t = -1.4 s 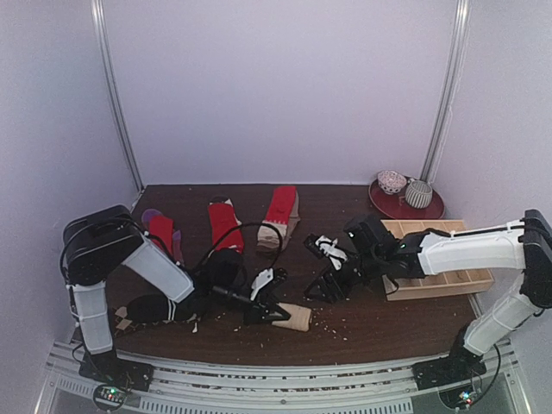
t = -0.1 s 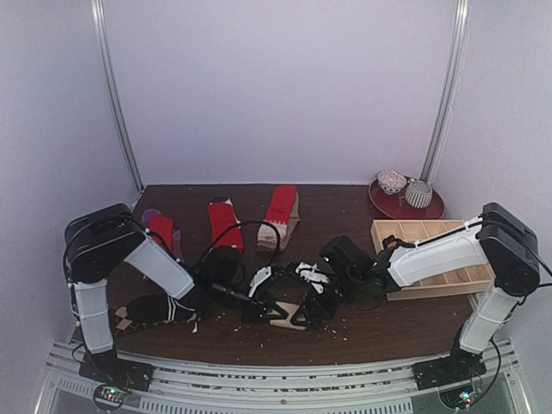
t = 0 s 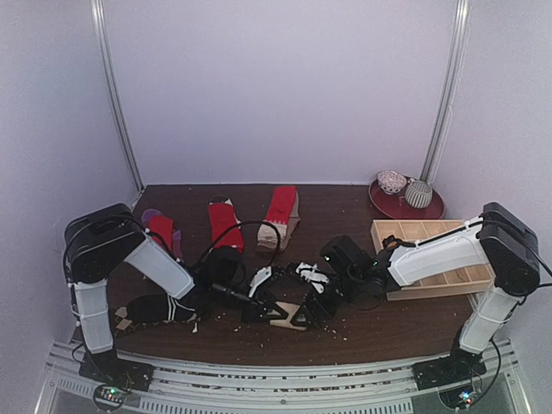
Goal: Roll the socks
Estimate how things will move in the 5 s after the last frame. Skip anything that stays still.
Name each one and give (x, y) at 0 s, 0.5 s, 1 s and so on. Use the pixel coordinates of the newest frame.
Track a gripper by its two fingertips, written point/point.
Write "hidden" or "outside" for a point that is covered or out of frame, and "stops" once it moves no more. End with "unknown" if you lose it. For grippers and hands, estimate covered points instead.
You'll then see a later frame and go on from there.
rolled tan sock: (290, 316) (291, 316) (292, 316) (292, 317) (292, 317) (292, 317) (292, 317) (336, 291) (389, 259) (435, 236) (454, 226)
robot's left gripper: (284, 315)/(285, 317) (284, 315)/(284, 317) (286, 315)/(286, 318) (287, 315)/(287, 318) (287, 315)/(287, 318) (288, 316)/(288, 319) (288, 314)/(288, 319) (266, 287)/(274, 313) (238, 245)/(258, 270) (231, 227)/(254, 245) (235, 221)/(257, 238)
robot's right gripper: (292, 324)/(306, 301) (290, 323)/(303, 303) (291, 303)/(308, 284) (298, 309)/(317, 299) (292, 311)/(308, 302) (291, 321)/(302, 314) (296, 317)/(298, 316) (308, 300)/(311, 299) (391, 235)/(395, 236) (441, 240)/(446, 242) (457, 224)/(462, 225)

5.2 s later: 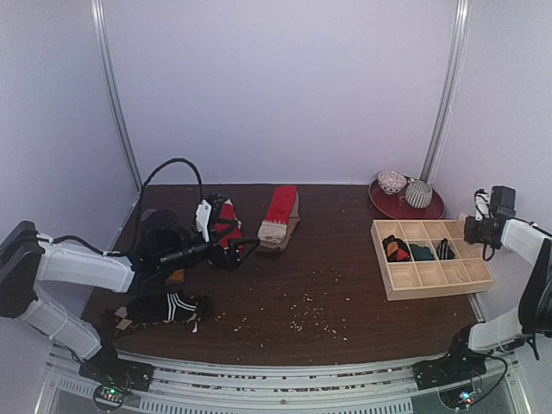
rolled tan sock: (466, 227) (461, 234) (456, 225) (431, 218) (413, 222) (412, 226) stops
robot's left gripper: (238, 222)/(258, 241) (242, 230)/(261, 250) (247, 238)/(264, 259) (251, 238)/(267, 258) (251, 238)/(267, 258) (253, 239)/(268, 259) (253, 242)/(268, 262) (252, 241)/(267, 262) stops
robot's right gripper: (469, 228)/(474, 229) (461, 240)/(465, 239) (463, 229)/(467, 227) (423, 209)/(426, 207) (418, 223)/(422, 221) (417, 227)/(421, 225) (416, 234)/(419, 232) (416, 235)/(421, 233) (411, 235)/(422, 231) (412, 232)/(424, 228) (413, 221)/(426, 218)

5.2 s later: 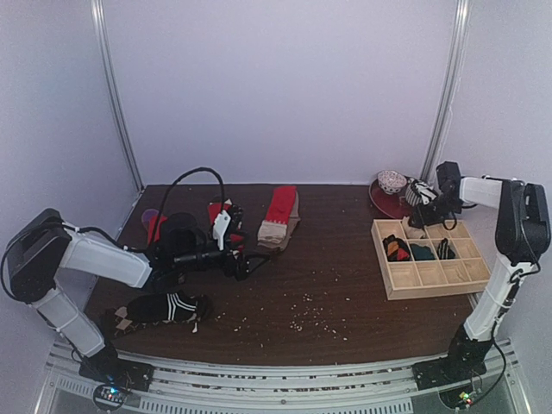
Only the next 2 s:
robot's left gripper: (252, 236)/(268, 256) (252, 236)/(268, 256) (252, 238)/(269, 258) (251, 240)/(267, 260) (238, 227)/(260, 247)
robot's right gripper: (409, 222)/(422, 219) (406, 225)/(412, 224) (407, 231)/(413, 228) (405, 223)/(417, 220) (403, 199)/(429, 196)

